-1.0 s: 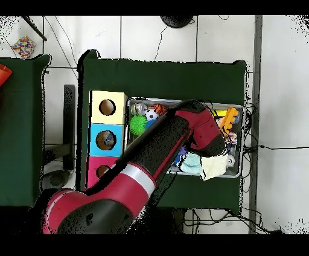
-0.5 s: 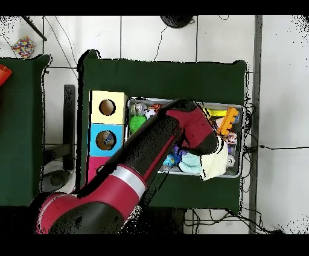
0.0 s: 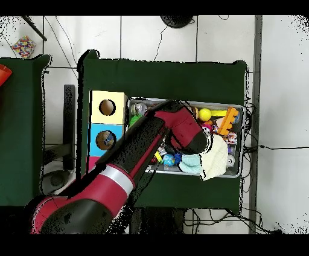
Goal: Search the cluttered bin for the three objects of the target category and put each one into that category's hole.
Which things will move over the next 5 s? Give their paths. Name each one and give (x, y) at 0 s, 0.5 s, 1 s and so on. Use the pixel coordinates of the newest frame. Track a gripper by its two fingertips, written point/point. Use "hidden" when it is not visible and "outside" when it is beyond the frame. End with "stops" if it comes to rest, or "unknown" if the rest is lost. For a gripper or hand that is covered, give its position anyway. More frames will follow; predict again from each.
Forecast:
blue globe ball: (168, 160) (174, 161) (175, 161) (175, 162) (176, 161) hidden hidden hidden hidden hidden (175, 161)
gripper: (155, 136)/(161, 129) (157, 145)/(163, 139) (157, 152)/(163, 146) (159, 157)/(165, 151) (161, 153)/(167, 147) (166, 134)/(173, 129) (169, 115)/(177, 110) (169, 115)/(178, 111) (170, 114)/(179, 110) (172, 112)/(181, 107) (171, 105)/(178, 99)

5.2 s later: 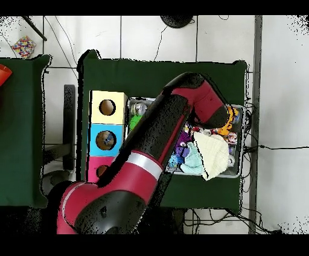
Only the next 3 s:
gripper: (168, 104)/(175, 98) (164, 109)/(171, 103) (164, 122)/(169, 115) (163, 120)/(168, 114) (163, 116)/(169, 110) (162, 117)/(168, 110) (159, 119)/(164, 112)

